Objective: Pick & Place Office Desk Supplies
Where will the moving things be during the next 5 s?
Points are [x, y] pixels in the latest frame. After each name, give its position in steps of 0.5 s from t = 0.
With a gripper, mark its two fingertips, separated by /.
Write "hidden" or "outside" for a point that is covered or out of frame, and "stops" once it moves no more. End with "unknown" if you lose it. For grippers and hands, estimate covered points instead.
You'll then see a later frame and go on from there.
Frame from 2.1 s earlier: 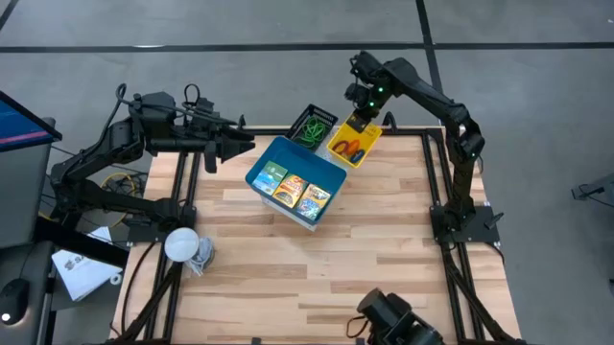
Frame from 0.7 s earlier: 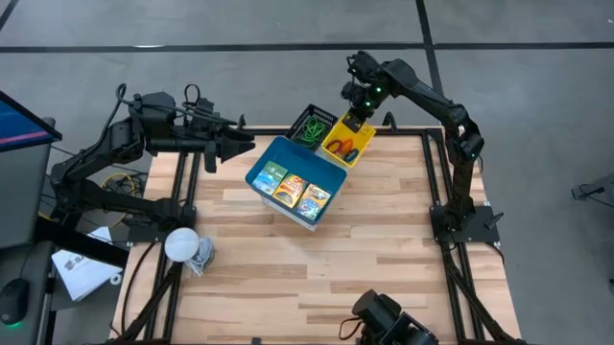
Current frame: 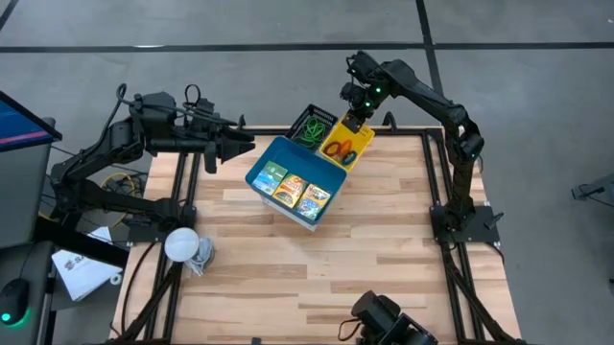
robot's left gripper: [255, 139]/[256, 145] [255, 139]/[256, 145] [255, 139]/[256, 146] [245, 142]/[247, 150] [203, 159]/[204, 169] [232, 175]/[232, 182] [234, 193]/[234, 196] [241, 198]/[241, 198] [247, 200]/[247, 200] [245, 199]/[245, 199] [241, 205]/[241, 205]
robot's right gripper: [348, 125]/[349, 124] [347, 126]/[349, 123] [349, 120]/[350, 117] [363, 112]/[365, 110] [364, 117]/[366, 115] [371, 123]/[373, 120] [364, 135]/[367, 132] [360, 139]/[362, 137] [350, 143]/[352, 140] [346, 142]/[348, 139] [346, 146]/[348, 143]

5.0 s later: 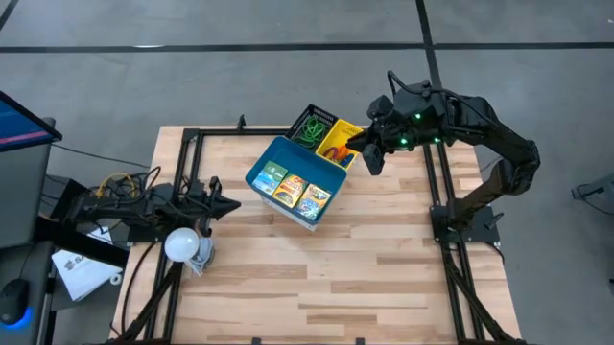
robot's right gripper: [346, 146]/[348, 143] [344, 149]/[345, 145] [283, 161]/[283, 156] [258, 232]/[255, 228] [286, 234]/[284, 230] [333, 222]/[332, 217] [360, 218]/[359, 214] [366, 210]/[366, 205] [370, 210]/[369, 205] [382, 210]/[381, 206] [385, 209]/[385, 204]

